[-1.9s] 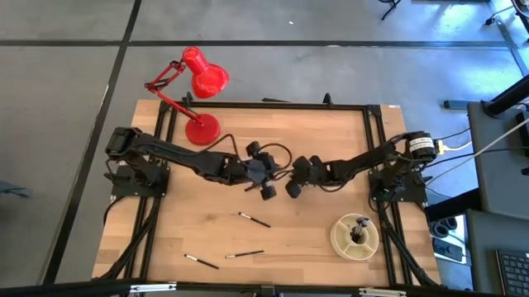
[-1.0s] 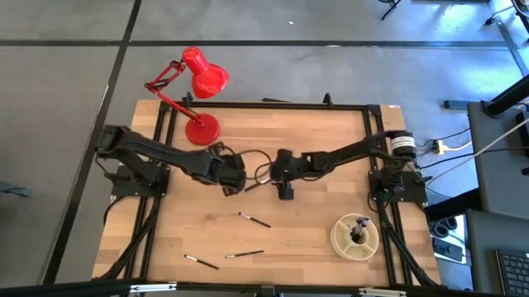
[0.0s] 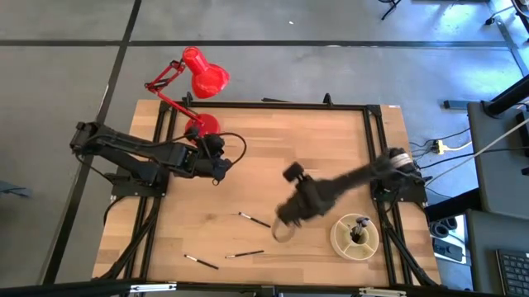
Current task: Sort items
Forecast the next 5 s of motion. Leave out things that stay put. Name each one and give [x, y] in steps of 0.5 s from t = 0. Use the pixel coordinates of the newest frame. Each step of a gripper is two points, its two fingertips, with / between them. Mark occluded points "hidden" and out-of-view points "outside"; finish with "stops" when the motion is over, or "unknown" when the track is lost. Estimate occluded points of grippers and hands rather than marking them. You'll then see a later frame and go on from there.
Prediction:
large makeup brush: [280, 214] [311, 202] [327, 197] [342, 212] [347, 216] [352, 220] [355, 223] [359, 228] [359, 232] stops
robot's left gripper: [220, 135]/[222, 138] [229, 135]/[231, 136] [240, 135]/[241, 137] [243, 137]/[244, 138] [248, 143]/[249, 144] [247, 141]/[248, 142] [247, 142]/[249, 143] [249, 142]/[250, 144] [250, 142]/[251, 143] [254, 152]/[255, 153] [252, 169]/[253, 173]
robot's right gripper: [304, 180]/[304, 180] [321, 199]/[321, 199] [347, 192]/[347, 191] [342, 177]/[341, 177] [341, 179]/[340, 179] [355, 204]/[355, 204] [356, 205]/[355, 205] [359, 213]/[358, 213] [352, 205]/[350, 208] [336, 165]/[340, 154] [295, 185]/[297, 177]

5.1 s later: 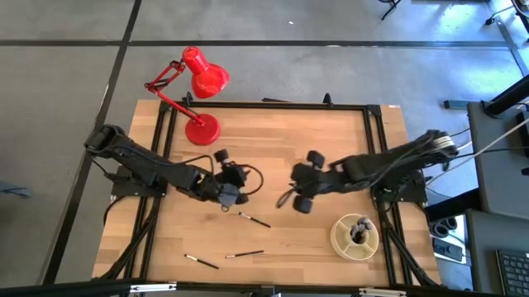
thin black makeup brush: [255, 220] [255, 220] [255, 220] [254, 220] hidden hidden [323, 213] [346, 225] [341, 227] [310, 239] [299, 254]
robot's left gripper: [249, 165]/[251, 170] [218, 157]/[220, 159] [212, 153]/[214, 154] [212, 153]/[214, 154] [212, 153]/[214, 154] [213, 155]/[214, 156] [212, 146]/[213, 147] [214, 148]/[216, 149] [214, 148]/[216, 149] [221, 151]/[222, 153] [244, 202]/[243, 206]
robot's right gripper: [290, 184]/[292, 178] [249, 195]/[252, 188] [237, 214]/[238, 204] [242, 213]/[243, 208] [249, 208]/[249, 208] [271, 192]/[271, 192] [327, 203]/[327, 203] [341, 220]/[341, 220] [341, 224]/[341, 221] [341, 217]/[342, 210] [316, 190]/[318, 186]

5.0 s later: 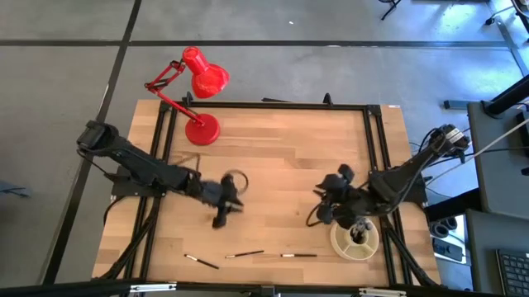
thin black makeup brush: [298, 255] [299, 266] hidden hidden hidden hidden hidden hidden hidden [349, 228] [355, 230]
robot's left gripper: [243, 206]/[243, 211] [243, 243]/[242, 249] [233, 245]/[233, 251] [231, 243]/[232, 249] stops
robot's right gripper: [314, 191]/[316, 187] [295, 255]/[295, 250] [284, 272]/[283, 260] [284, 269]/[284, 263] [285, 262]/[285, 255] [288, 256]/[290, 248] [291, 250]/[293, 244] [297, 239]/[297, 238] [324, 215]/[324, 215] [343, 225]/[343, 225] [349, 229]/[350, 226]

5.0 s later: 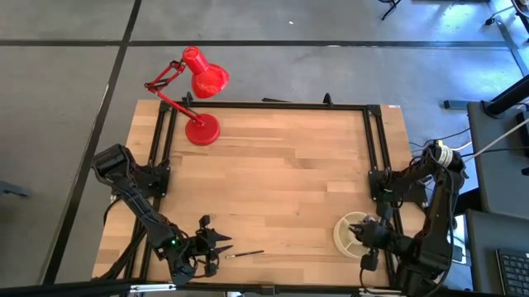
thin black makeup brush: [202, 262] [202, 262] [202, 261] [203, 260] [205, 258] [216, 253] [227, 249] [238, 243] [240, 237] hidden hidden
robot's left gripper: [232, 239]/[233, 246] [228, 249]/[229, 256] [193, 272]/[192, 279] [193, 250]/[192, 256] [194, 241]/[193, 247] [194, 240]/[193, 243] [197, 244]/[197, 244] [227, 245]/[227, 245] [221, 229]/[221, 230] [203, 210]/[203, 211] [197, 213]/[197, 214]
robot's right gripper: [349, 229]/[350, 226] [331, 227]/[335, 219] [277, 250]/[278, 241] [278, 253]/[279, 245] [278, 253]/[279, 245] [279, 255]/[279, 247] [278, 255]/[279, 246] [246, 264]/[247, 256] [239, 232]/[240, 222] [228, 237]/[228, 228] [239, 238]/[238, 233]

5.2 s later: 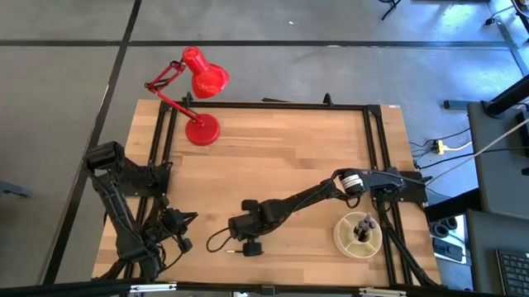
thin black makeup brush: hidden hidden [303, 222] [345, 231] [330, 235] [315, 240] [301, 244] hidden hidden hidden hidden
robot's right gripper: [247, 234]/[247, 233] [256, 229]/[256, 228] [296, 220]/[296, 220] [340, 230]/[340, 230] [343, 231]/[343, 230] [342, 233]/[344, 228] [298, 242]/[299, 236] [285, 254]/[284, 246] [286, 254]/[285, 247] [286, 251]/[286, 251] [321, 229]/[321, 229]

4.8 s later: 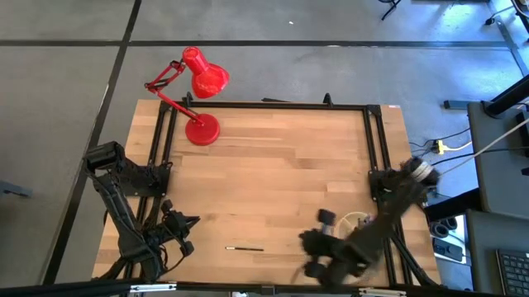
thin black makeup brush: hidden [350, 233] [348, 231] [349, 231] [354, 231] [359, 229] stops
robot's left gripper: [199, 217]/[200, 218] [200, 217]/[200, 218] [200, 217]/[200, 218] [199, 218]/[200, 219] [199, 218]/[200, 219] [199, 218]/[200, 219] [205, 219]/[206, 220] [208, 228]/[208, 229] stops
robot's right gripper: [298, 237]/[298, 237] [343, 228]/[343, 228] [341, 230]/[341, 230] [343, 230]/[343, 230] [346, 232]/[346, 230] [349, 225]/[351, 220] [291, 228]/[292, 223] [251, 248]/[251, 243] [223, 254]/[223, 247] [226, 251]/[226, 245] [232, 249]/[232, 249]

